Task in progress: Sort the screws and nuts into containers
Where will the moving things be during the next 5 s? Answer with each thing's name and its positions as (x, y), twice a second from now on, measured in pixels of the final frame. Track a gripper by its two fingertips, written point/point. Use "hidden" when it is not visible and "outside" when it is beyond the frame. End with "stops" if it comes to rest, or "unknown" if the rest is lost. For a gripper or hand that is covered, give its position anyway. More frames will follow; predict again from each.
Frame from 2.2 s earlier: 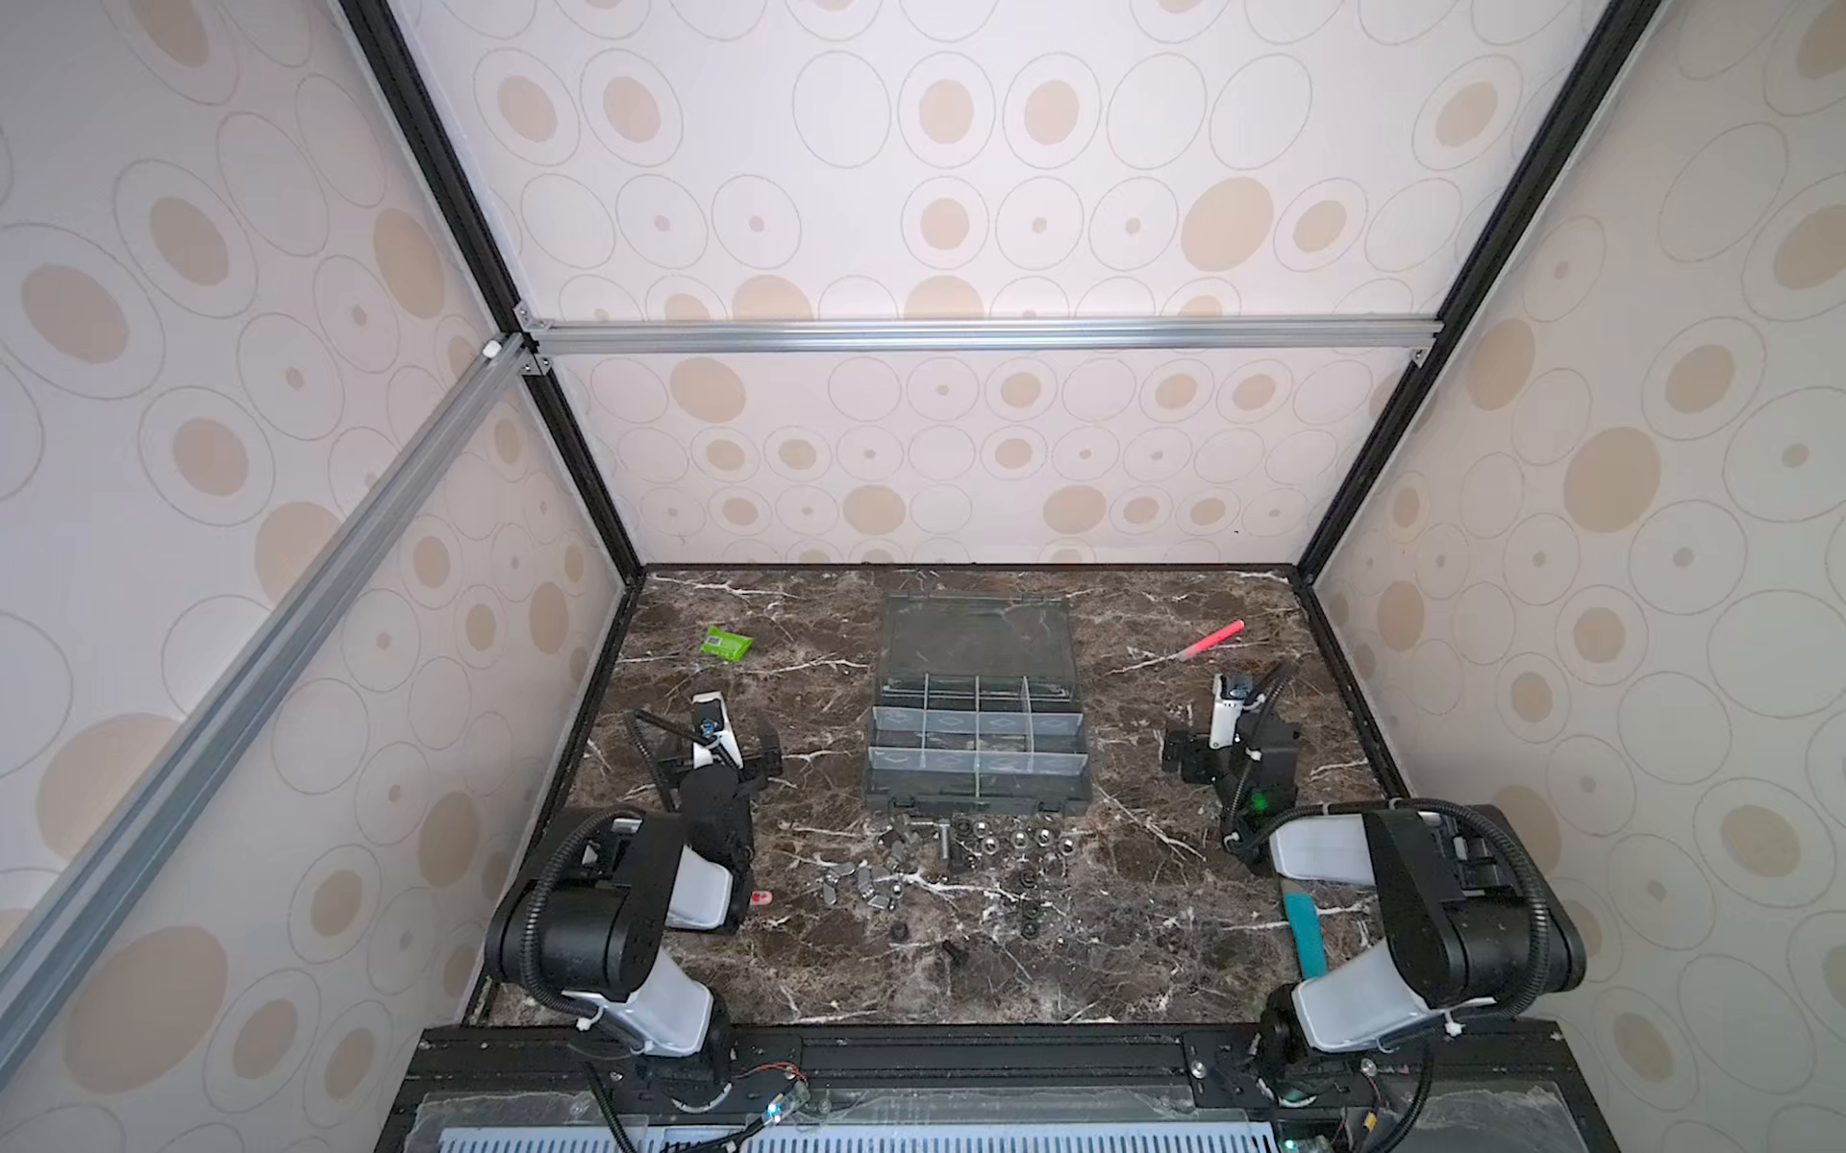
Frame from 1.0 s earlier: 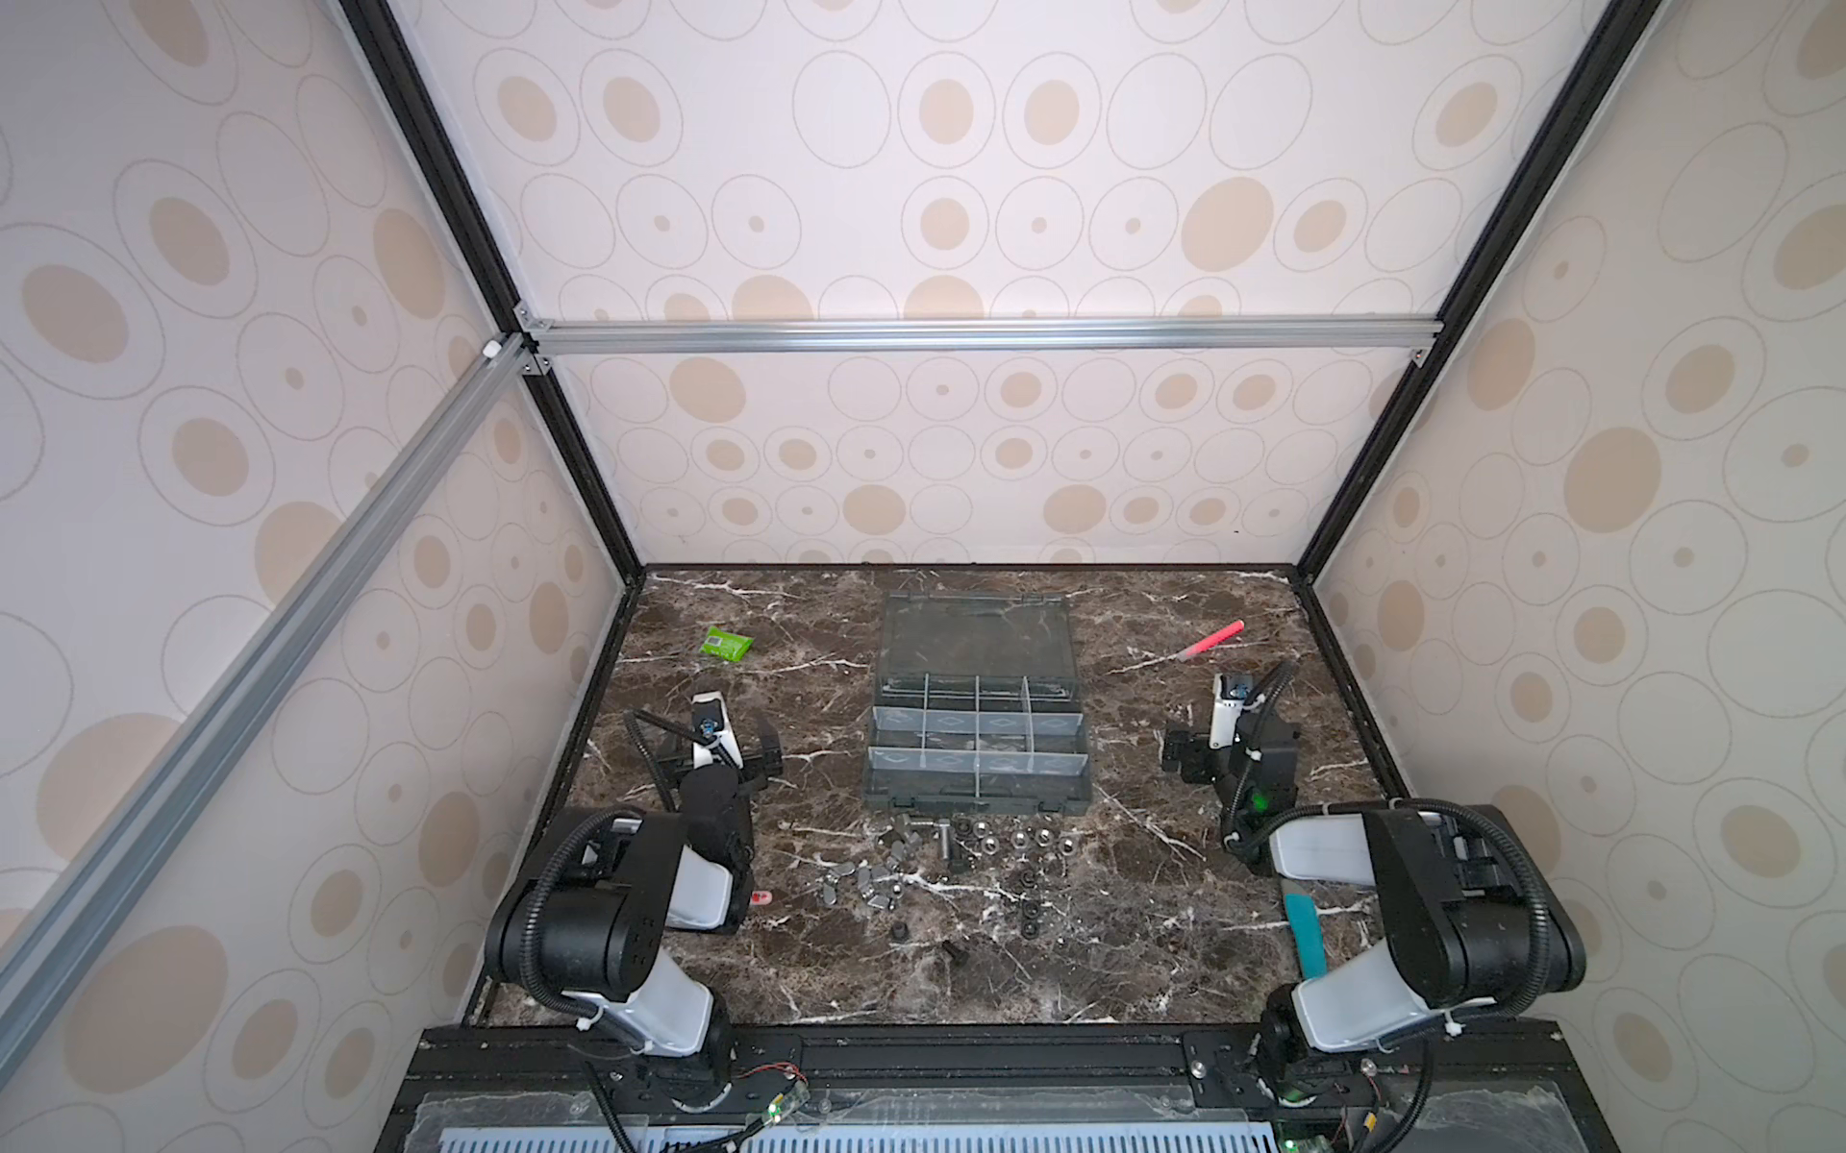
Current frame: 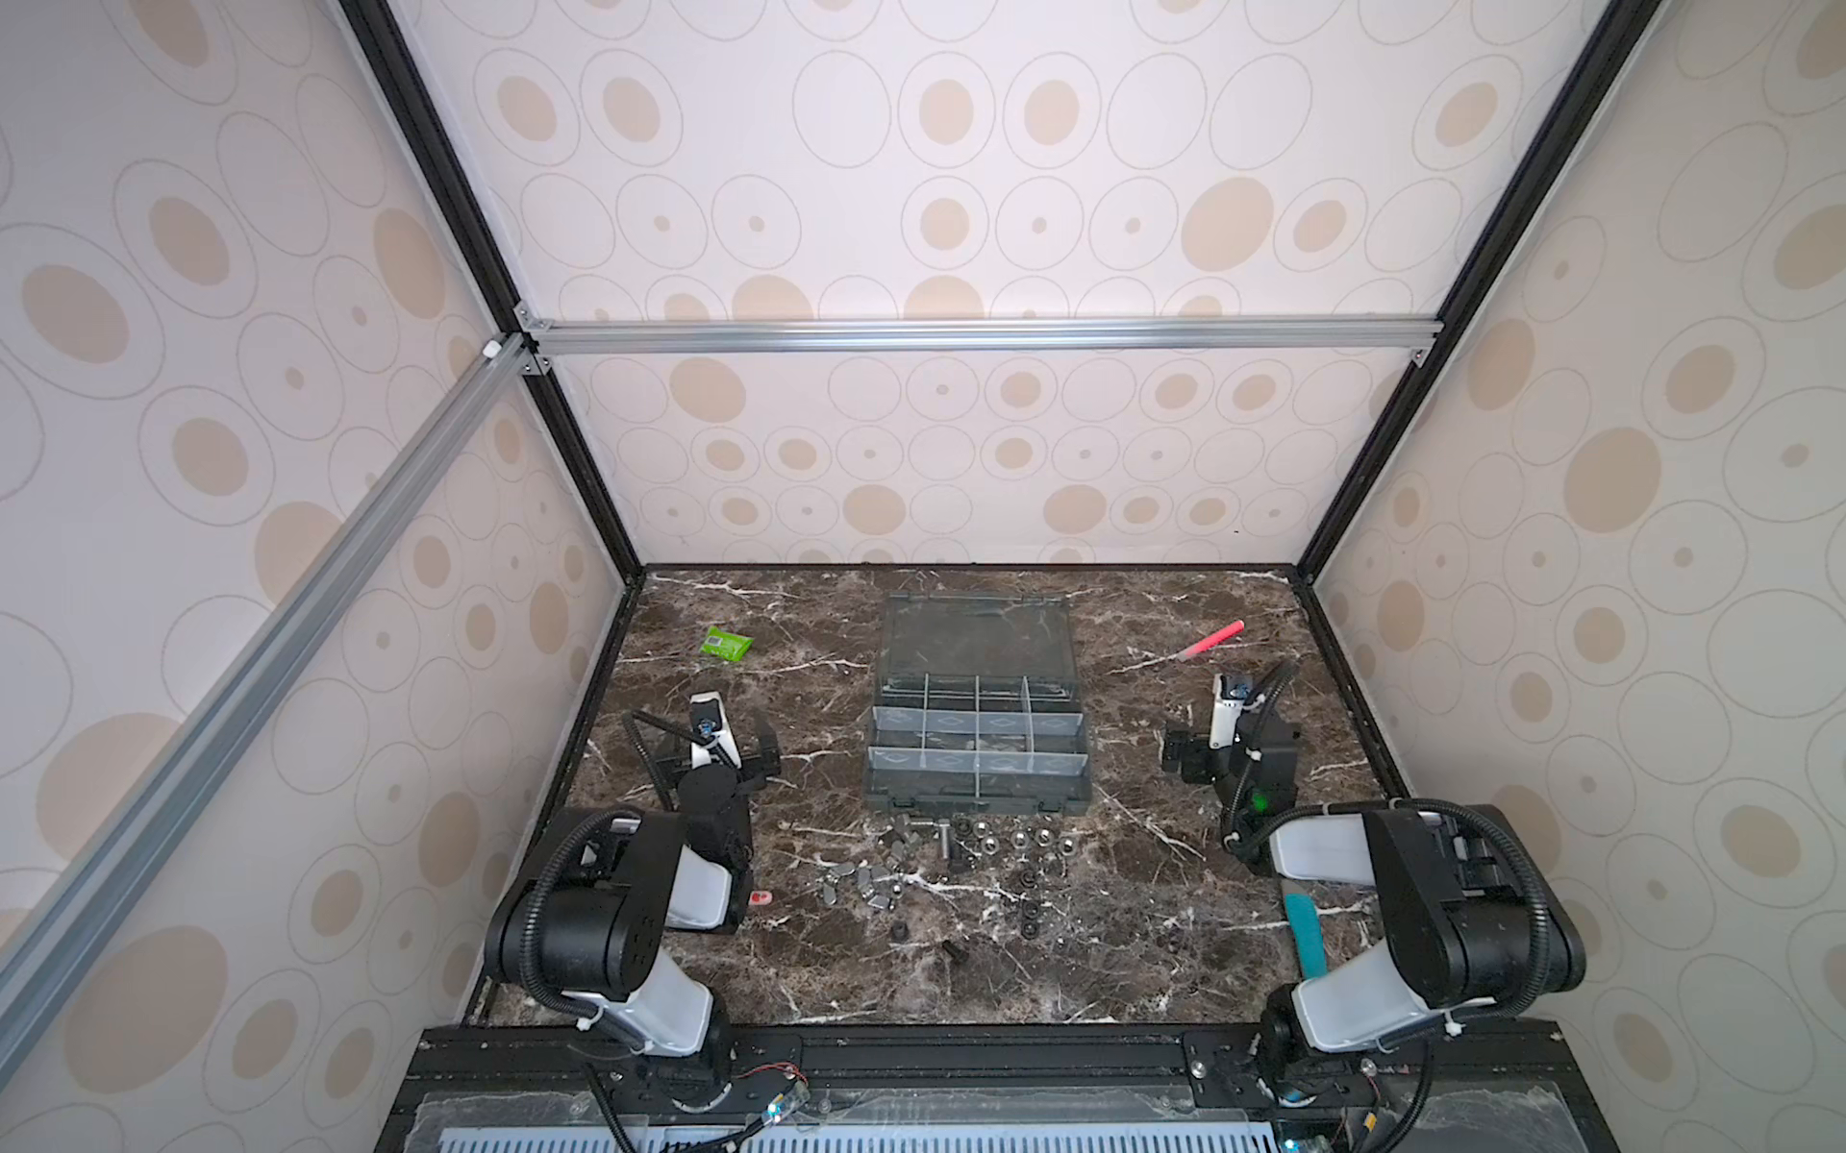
robot's left gripper: (678, 725)/(755, 713) (677, 720)/(753, 708) (721, 681)/(795, 678) (803, 785)/(858, 788) (826, 827)/(871, 828) (827, 858)/(859, 856) (823, 875)/(855, 872) (824, 889)/(855, 886) (825, 881)/(850, 879) (833, 873)/(847, 873) (851, 827)/(863, 827)
robot's right gripper: (1167, 723)/(1235, 725) (1172, 721)/(1242, 723) (1124, 731)/(1197, 725) (1086, 790)/(1159, 787) (1089, 799)/(1165, 804) (1096, 803)/(1172, 809) (1099, 806)/(1176, 813) (1105, 809)/(1183, 817) (1111, 809)/(1189, 820) (1117, 813)/(1195, 826) (1122, 818)/(1201, 833)

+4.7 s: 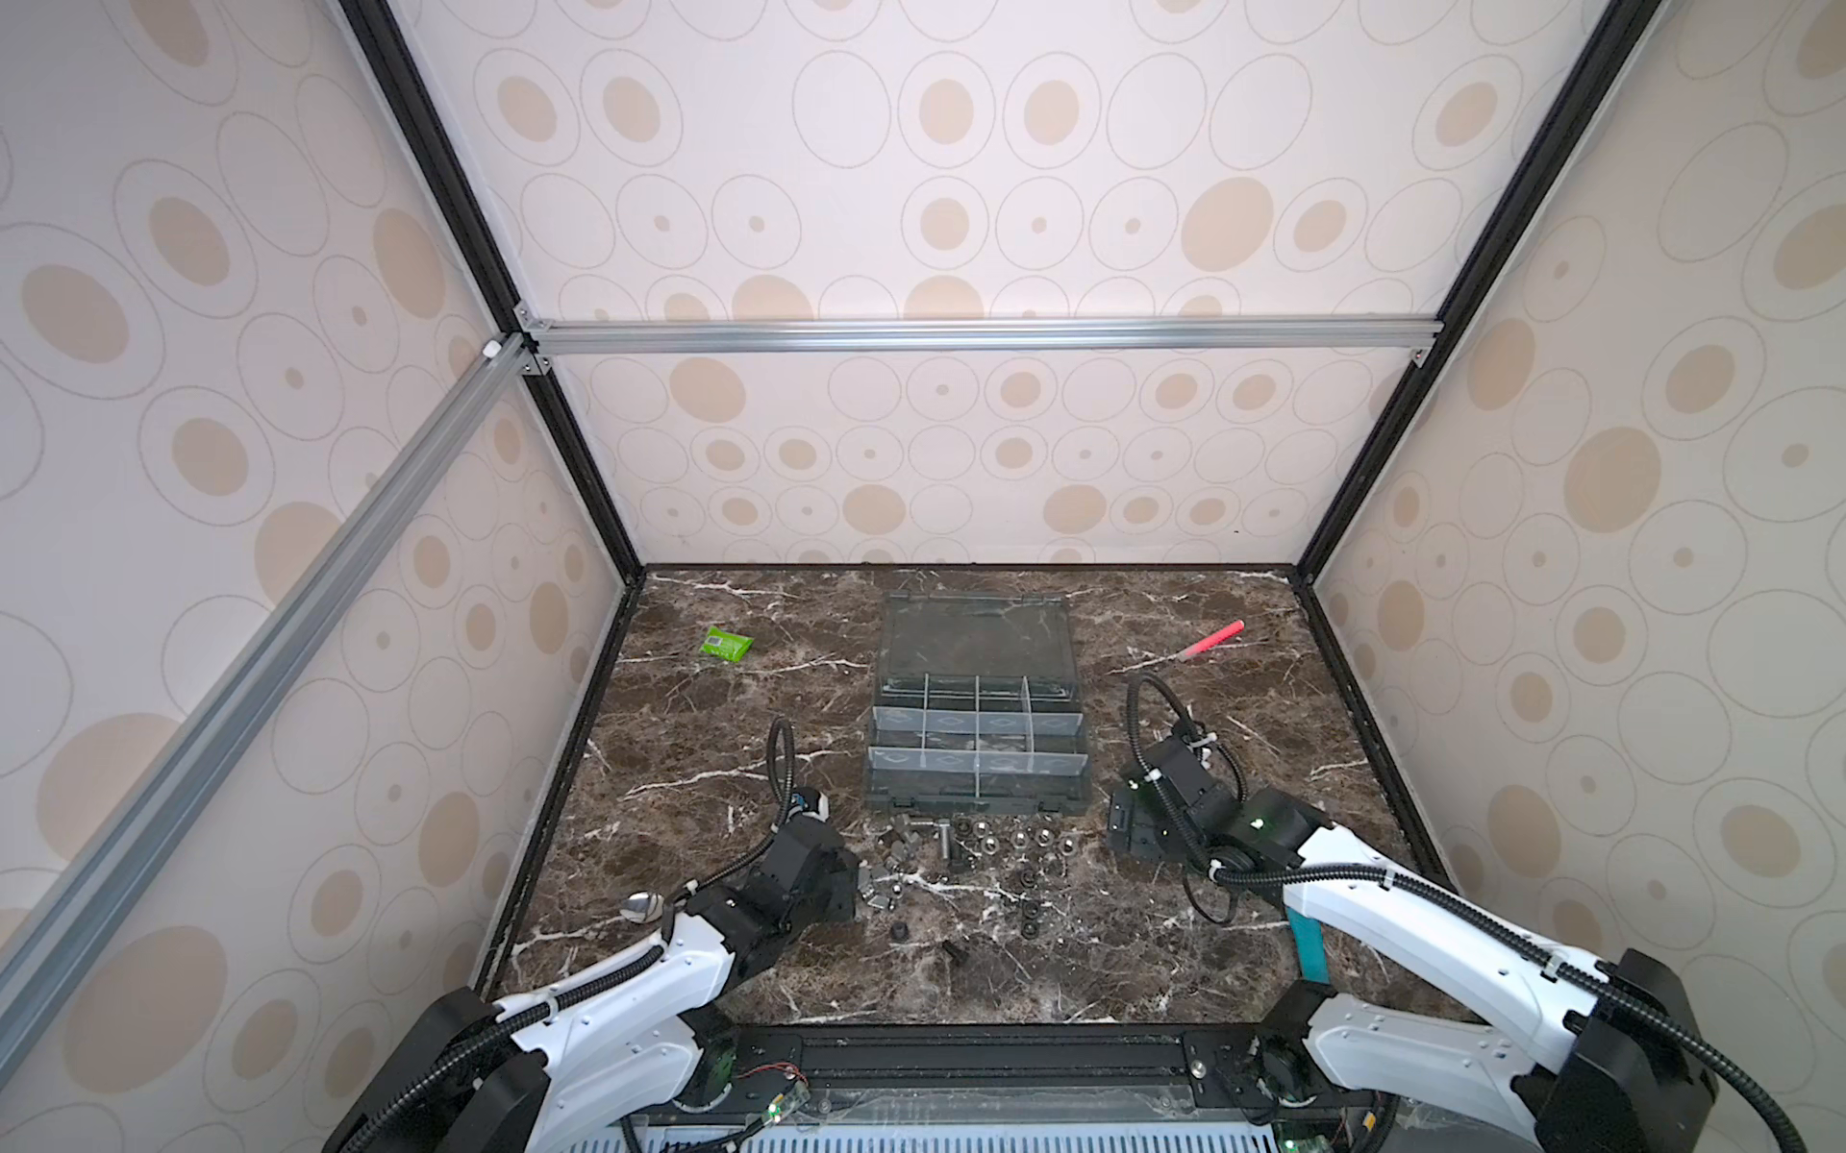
robot's left gripper: (834, 872)/(846, 872) (872, 786)/(884, 786) (892, 760)/(904, 760) (890, 750)/(914, 749) (878, 754)/(905, 752) (867, 754)/(895, 750) (843, 769)/(872, 763) (815, 784)/(844, 775) (747, 765)/(786, 751) (697, 762)/(736, 741) (691, 765)/(726, 742)
robot's right gripper: (1118, 813)/(1196, 826) (1123, 818)/(1202, 832) (1118, 817)/(1197, 830) (1109, 825)/(1187, 833) (1102, 826)/(1179, 832) (1090, 821)/(1166, 825) (1047, 808)/(1120, 806) (969, 819)/(1037, 803) (889, 853)/(951, 826) (853, 873)/(902, 847) (845, 887)/(881, 864)

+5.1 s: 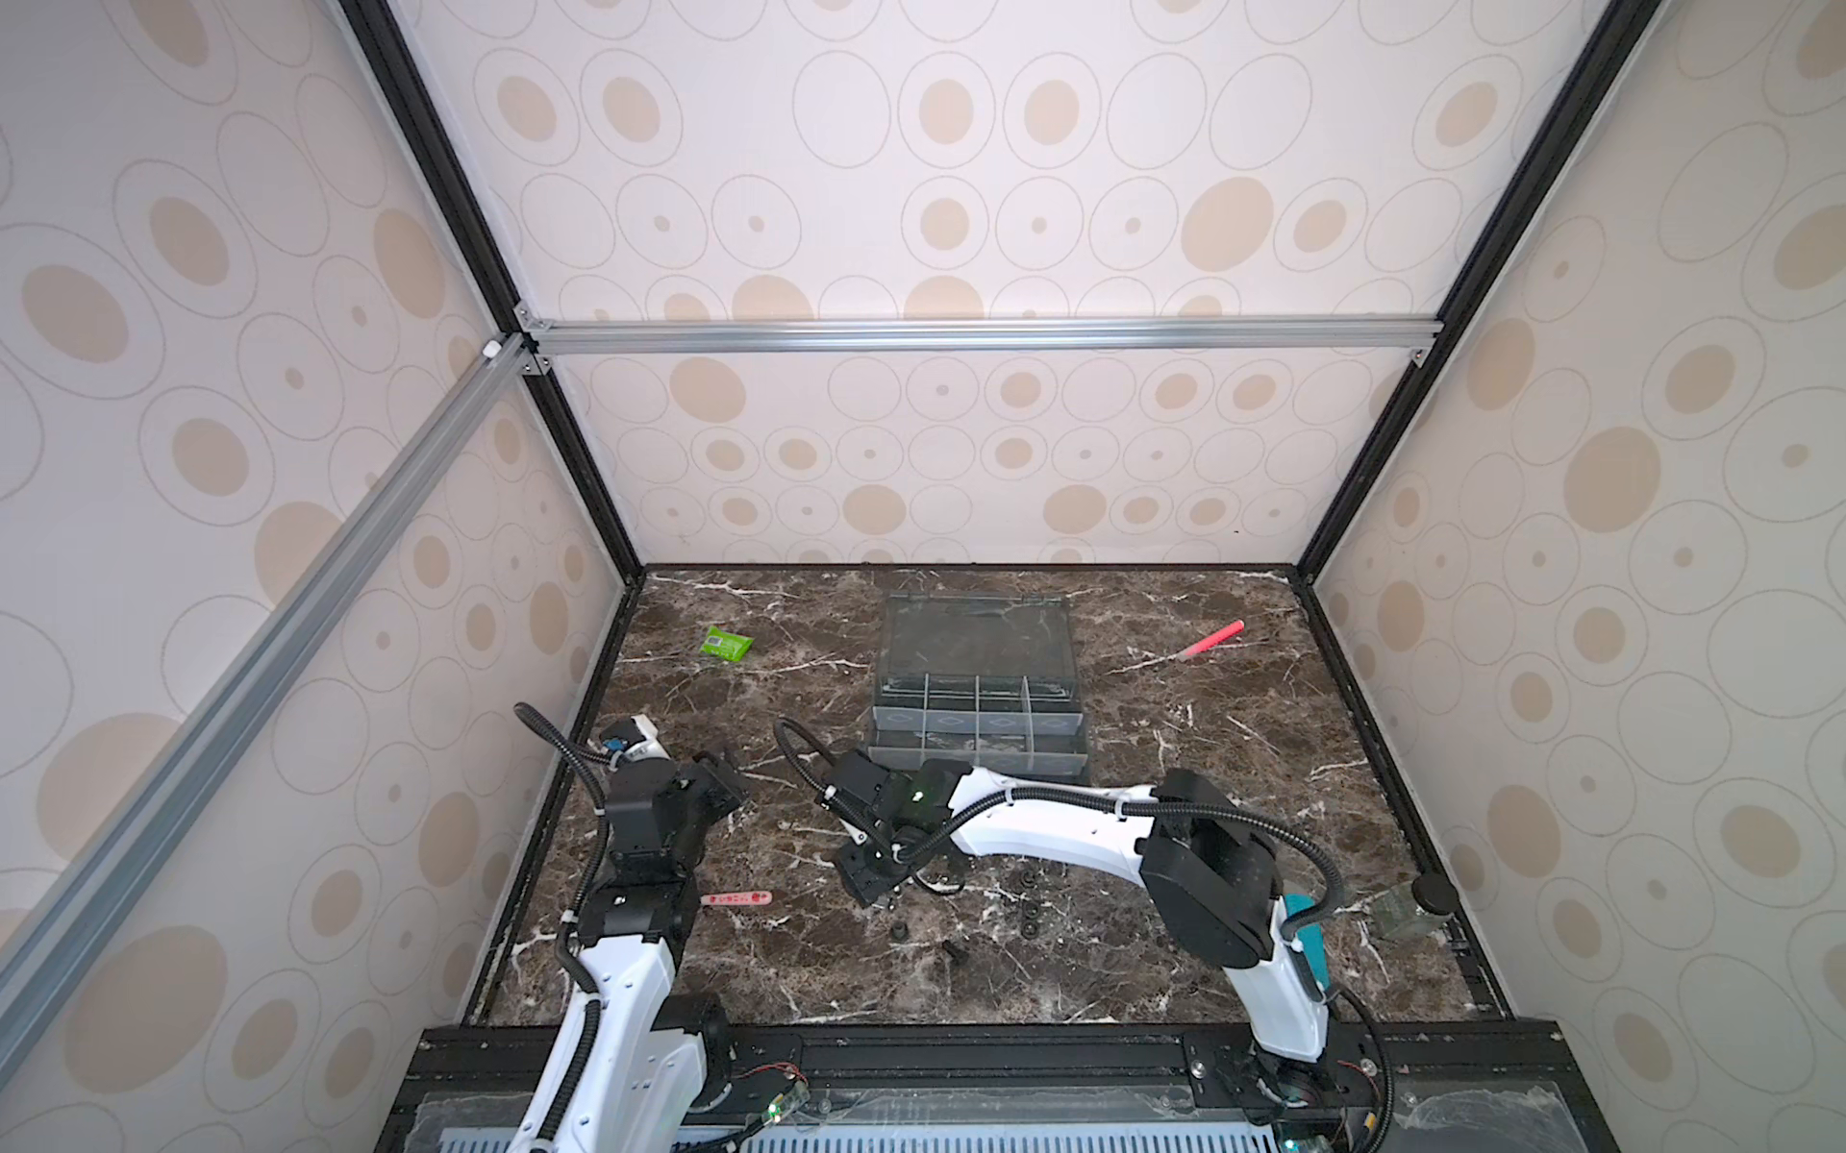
steel hex nut: (859, 911) hidden hidden hidden hidden hidden (886, 758) stops
robot's left gripper: (691, 768)/(725, 745) (703, 779)/(733, 755) (705, 779)/(735, 755) (706, 781)/(736, 757) (707, 780)/(735, 755) (712, 779)/(739, 756) (719, 786)/(745, 762) (722, 786)/(747, 763) (731, 786)/(754, 764) (755, 783)/(778, 765) (800, 778)/(827, 770)
robot's right gripper: (846, 892)/(880, 870) (851, 906)/(874, 890) (851, 906)/(864, 896) (848, 904)/(858, 897) (851, 887)/(860, 880) (919, 750)/(929, 745) (915, 754)/(949, 738) (921, 760)/(960, 742) (942, 763)/(983, 746) (978, 759)/(1021, 744) (1037, 767)/(1084, 758)

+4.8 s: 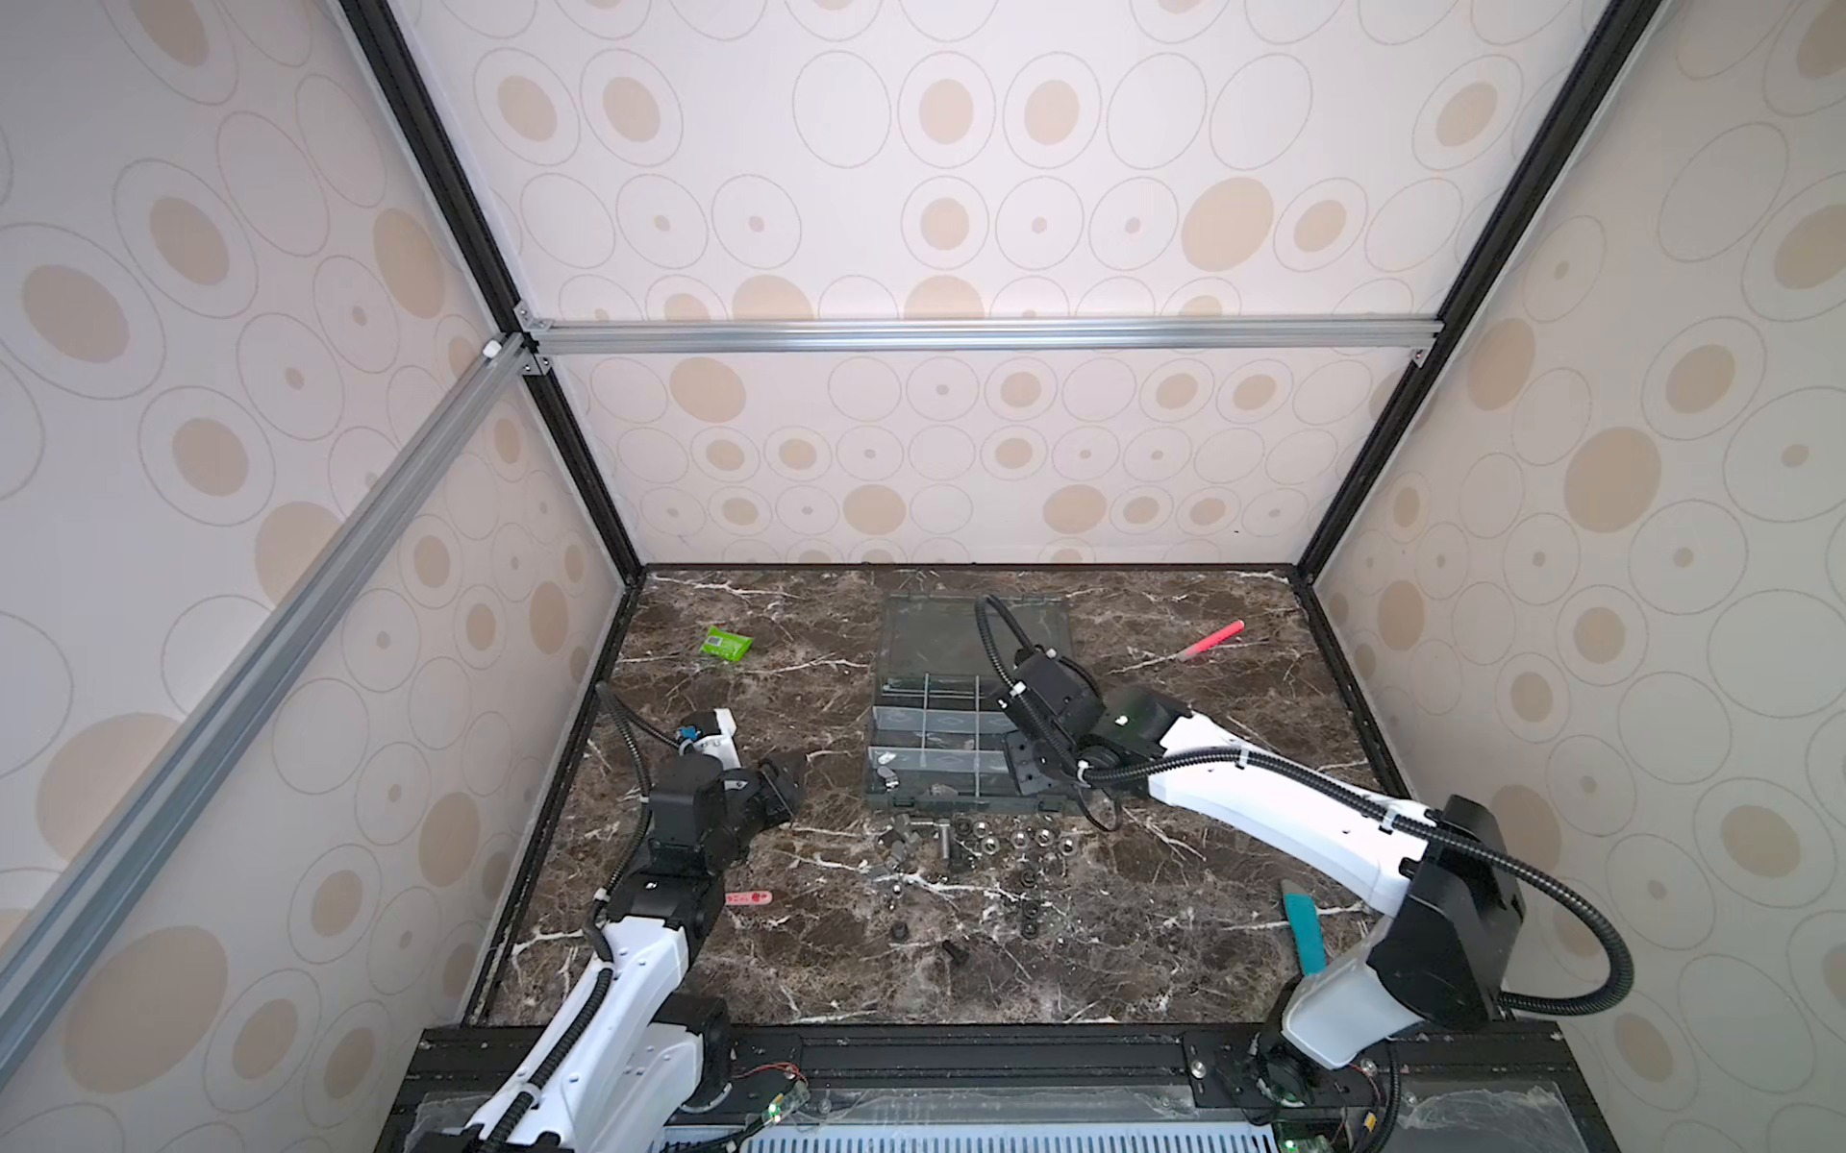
silver nut: (883, 888) (883, 888) (883, 888) hidden hidden hidden hidden hidden hidden hidden (938, 778)
robot's left gripper: (780, 768)/(806, 757) (841, 805)/(868, 803) (872, 848)/(899, 852) (881, 854)/(905, 860) (886, 855)/(910, 862) (885, 859)/(906, 867) (884, 858)/(896, 863) (903, 802)/(915, 806) (933, 752)/(946, 757) (921, 741)/(952, 752) (901, 744)/(934, 752)
robot's right gripper: (1016, 758)/(1062, 747) (1061, 781)/(1109, 778) (1098, 807)/(1147, 812) stops

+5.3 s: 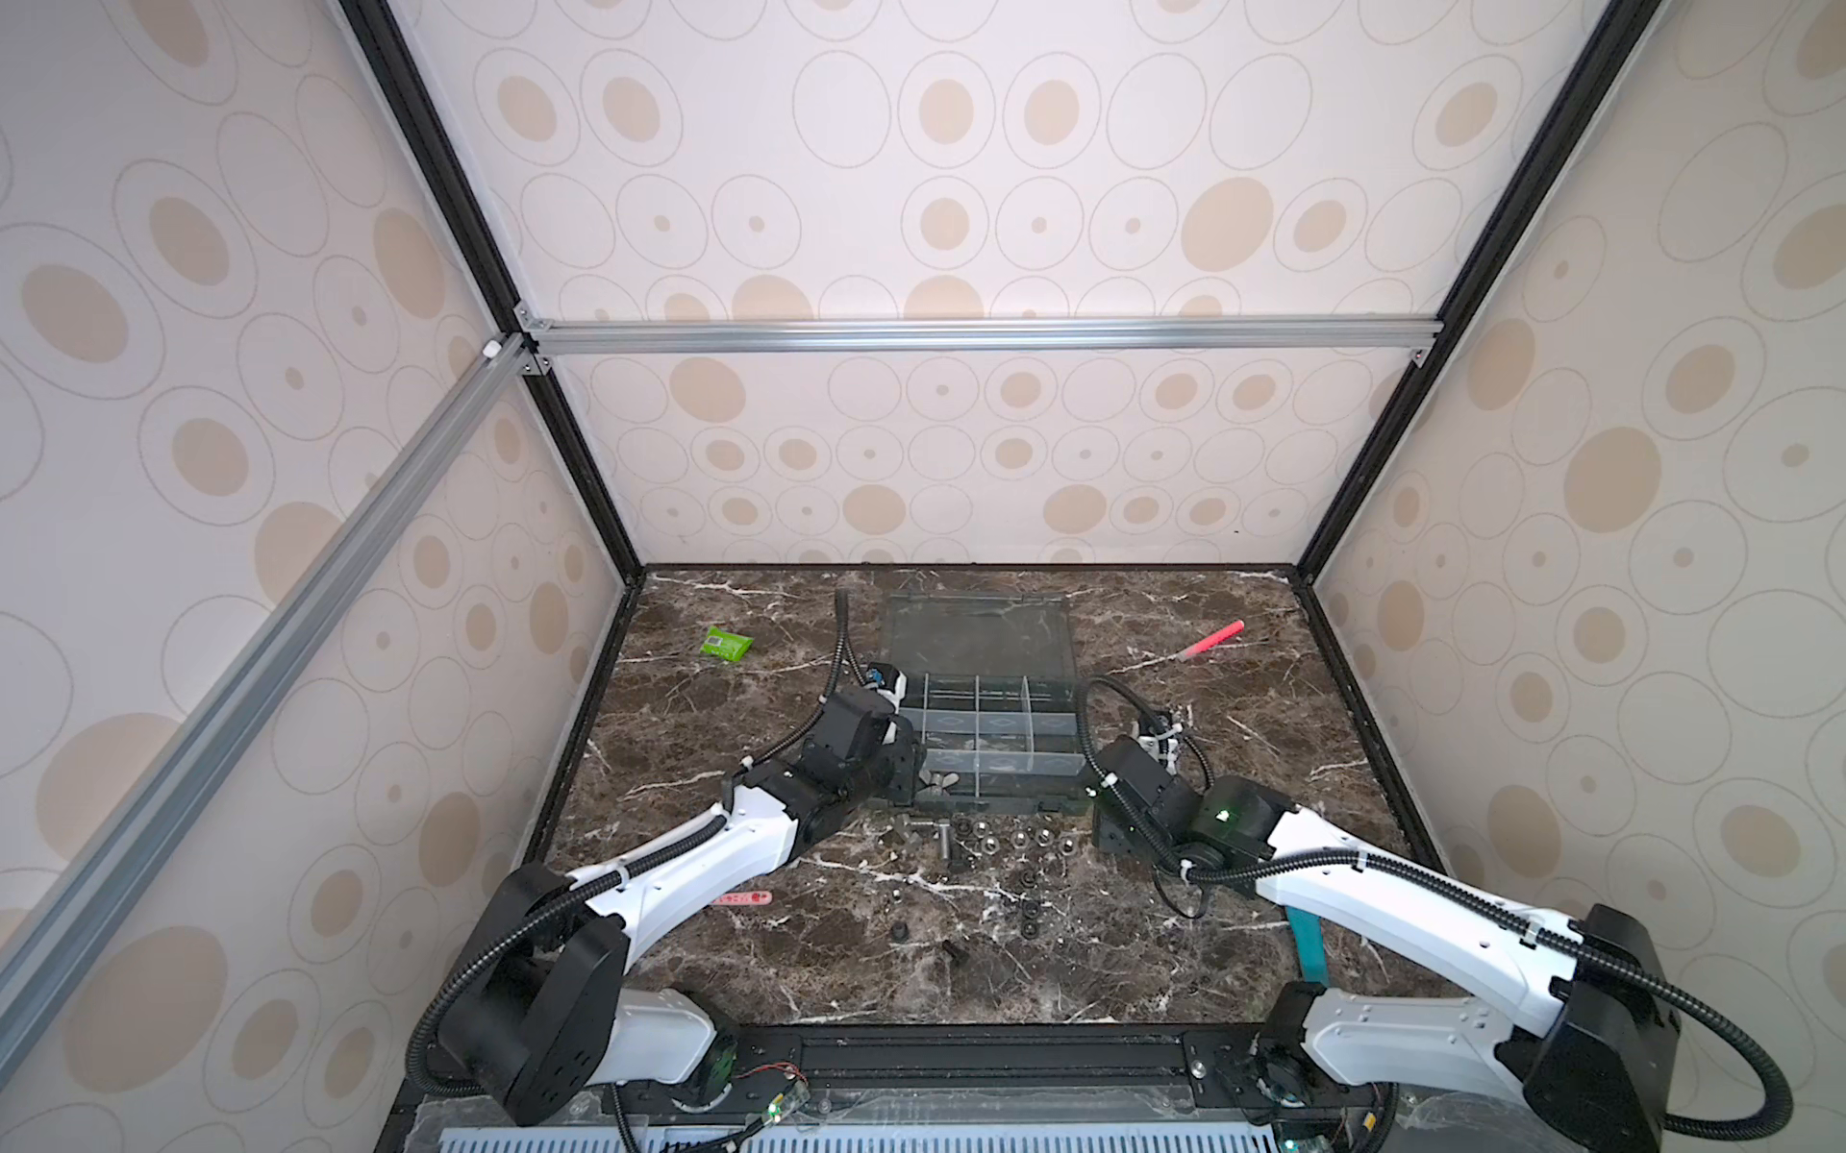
robot's left gripper: (889, 745)/(923, 751) (868, 751)/(903, 754) (847, 745)/(884, 745) (816, 743)/(855, 740) (781, 746)/(820, 740) (774, 753)/(814, 746) stops
robot's right gripper: (1104, 806)/(1155, 813) (1082, 810)/(1132, 813) (1042, 813)/(1089, 813) (971, 825)/(1016, 818) (907, 878)/(949, 861) (875, 900)/(915, 882) (863, 909)/(902, 888) (881, 904)/(910, 887) (887, 903)/(902, 894) (907, 890)/(919, 883) (948, 769)/(960, 765)

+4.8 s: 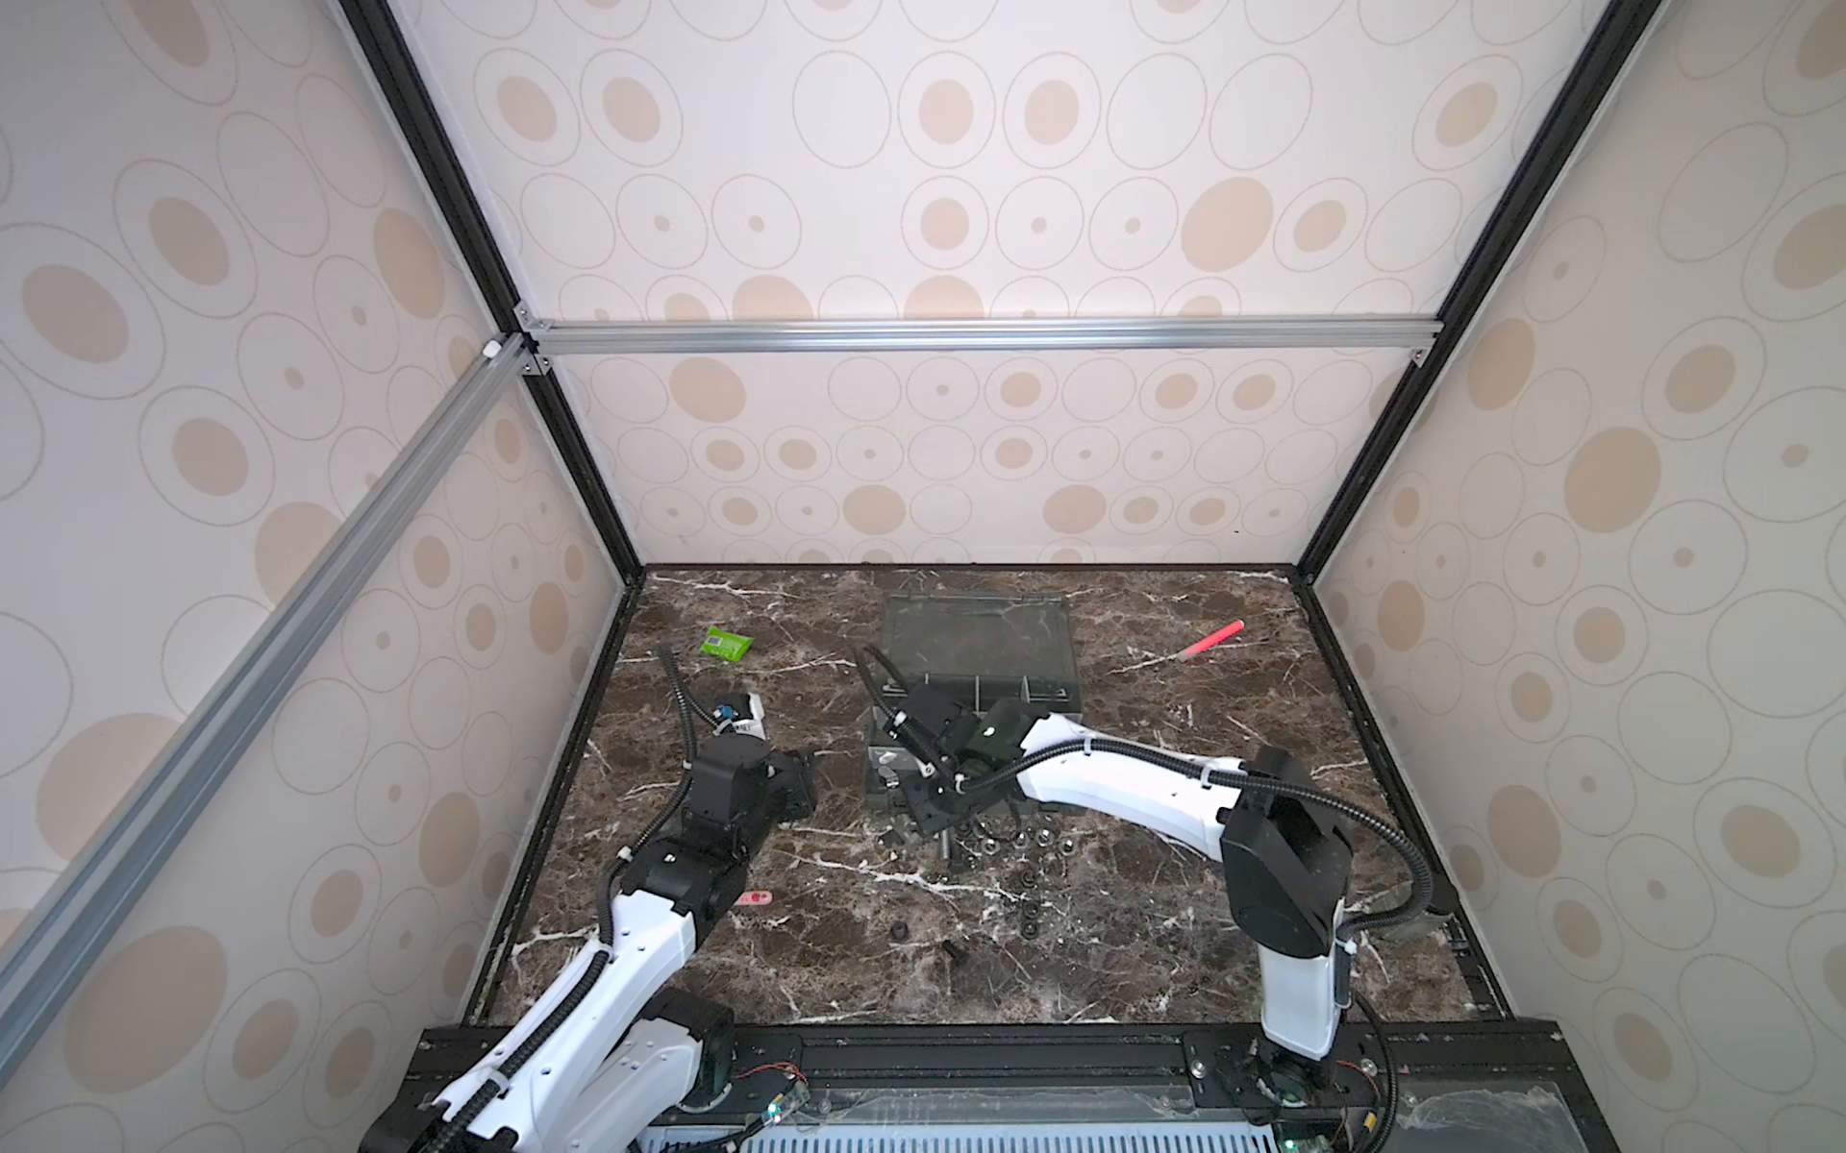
robot's left gripper: (772, 762)/(810, 753) (779, 771)/(816, 762) (783, 772)/(820, 763) (789, 775)/(825, 766) (796, 772)/(830, 764) (796, 770)/(831, 762) (796, 772)/(831, 763) (800, 776)/(835, 767) (814, 796)/(848, 790) (871, 858)/(907, 864) (889, 902)/(923, 913)
robot's right gripper: (925, 813)/(936, 808) (943, 761)/(962, 755) (944, 761)/(979, 751) (987, 774)/(1023, 766) (1015, 785)/(1053, 781) (1021, 786)/(1060, 782) (1023, 784)/(1062, 781) (1027, 787)/(1066, 783) (1032, 788)/(1071, 785) (1049, 789)/(1089, 787) (1066, 798)/(1108, 798)

